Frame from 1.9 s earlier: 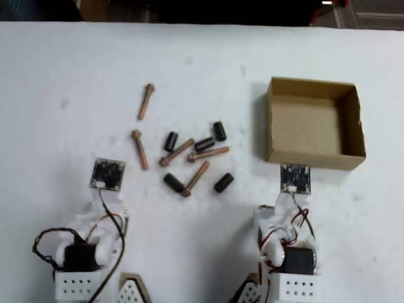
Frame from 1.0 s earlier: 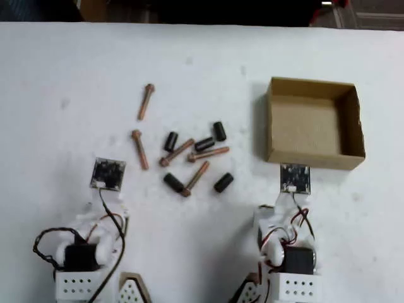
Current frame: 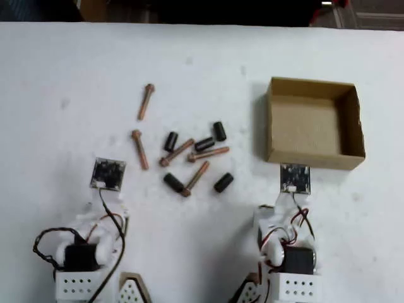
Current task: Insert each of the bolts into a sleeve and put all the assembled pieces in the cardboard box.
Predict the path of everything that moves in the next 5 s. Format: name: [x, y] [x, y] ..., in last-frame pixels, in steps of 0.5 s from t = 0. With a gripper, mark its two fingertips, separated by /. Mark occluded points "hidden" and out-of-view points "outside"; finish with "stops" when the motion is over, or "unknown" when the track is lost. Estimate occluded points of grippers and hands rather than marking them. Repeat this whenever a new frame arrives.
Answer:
right gripper: [275, 203]/[282, 203] [275, 203]/[282, 203] [275, 203]/[282, 203] [275, 202]/[281, 202] [271, 197]/[278, 196] [268, 191]/[276, 190] [266, 187]/[280, 182] [266, 186]/[292, 175] [266, 184]/[300, 169] [270, 180]/[304, 165] [257, 182]/[287, 165]

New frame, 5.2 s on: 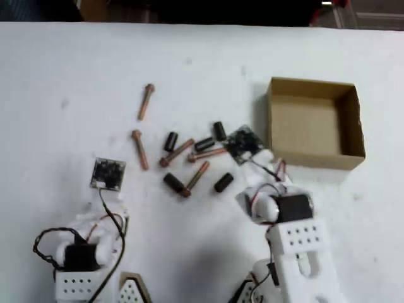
right gripper: [246, 185]/[274, 165] [225, 188]/[247, 169] [220, 187]/[242, 168] [216, 185]/[237, 167] [214, 184]/[237, 171] [214, 183]/[238, 175] [213, 182]/[238, 181] [219, 182]/[240, 182] [226, 183]/[242, 183] [233, 183]/[244, 184] [235, 185]/[245, 183]

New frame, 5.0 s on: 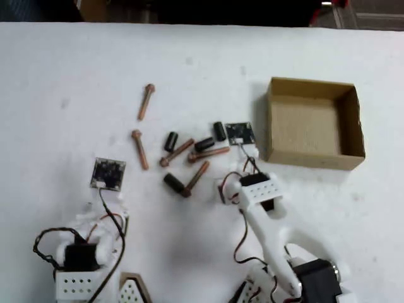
right gripper: [235, 185]/[245, 183] [239, 179]/[249, 181] [237, 178]/[247, 182] [241, 175]/[250, 180] [244, 174]/[254, 177] [247, 173]/[257, 175] [246, 178]/[256, 175] [242, 184]/[250, 177] [236, 185]/[244, 179] stops

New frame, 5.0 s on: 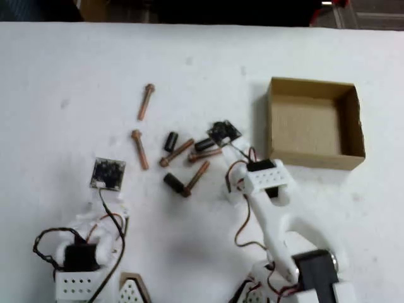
left gripper: [107, 203]/[114, 205] [107, 203]/[114, 205] [107, 203]/[114, 205] [107, 203]/[114, 205] [106, 202]/[112, 203] [101, 196]/[108, 198] [103, 189]/[113, 190] [116, 173]/[136, 176] [125, 156]/[152, 156] [125, 145]/[153, 139] [125, 146]/[148, 141]
right gripper: [238, 184]/[246, 178] [240, 181]/[248, 175] [238, 179]/[247, 172] [236, 175]/[246, 169] [235, 176]/[246, 169] [235, 177]/[245, 171] stops

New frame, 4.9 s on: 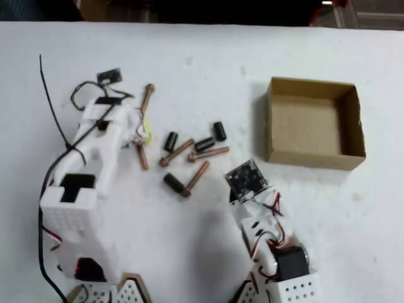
black sleeve: hidden [238, 171] [235, 172] [220, 173] [210, 170] [201, 165] stops
copper-coloured bolt: [140, 150] [134, 151] [136, 160] [131, 161] [134, 152] [138, 140] [145, 126] [167, 126] [183, 134] [190, 145] [195, 156]
left gripper: [124, 146]/[151, 140] [129, 145]/[138, 143] [131, 153]/[140, 152] [128, 152]/[136, 152] [130, 141]/[141, 142] [135, 129]/[147, 129] [136, 113]/[150, 112] [154, 115]/[170, 112] [169, 124]/[185, 121] [177, 134]/[193, 132] [183, 146]/[198, 143]
right gripper: [235, 181]/[246, 175] [232, 173]/[244, 167] [229, 174]/[241, 168] [213, 176]/[225, 168] [203, 172]/[215, 164] [194, 166]/[208, 159] [191, 164]/[205, 157] stops

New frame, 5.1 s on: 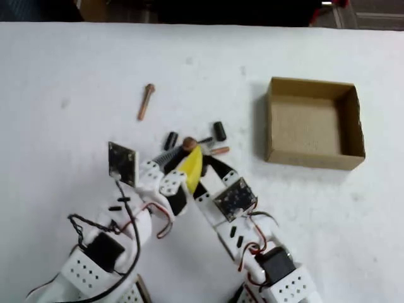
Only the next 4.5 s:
black sleeve: [198, 163] [200, 164] [202, 165] [204, 165] [255, 149] [282, 127] [290, 109] [289, 108] hidden [278, 119]
copper-coloured bolt: [196, 158] [199, 162] [202, 165] [205, 168] [255, 151] [282, 130] [290, 112] [290, 113] hidden [280, 125]
left gripper: [184, 148]/[199, 145] [174, 141]/[197, 141] [163, 135]/[195, 138] [152, 129]/[193, 134] [132, 138]/[150, 138] [125, 143]/[130, 142] stops
right gripper: [191, 164]/[205, 157] [193, 164]/[207, 157] [195, 165]/[208, 157] [196, 165]/[210, 157] [247, 147]/[261, 144] [274, 127]/[289, 125] [284, 108]/[297, 107] [285, 106]/[297, 104] [283, 109]/[301, 105] [289, 104]/[313, 98]

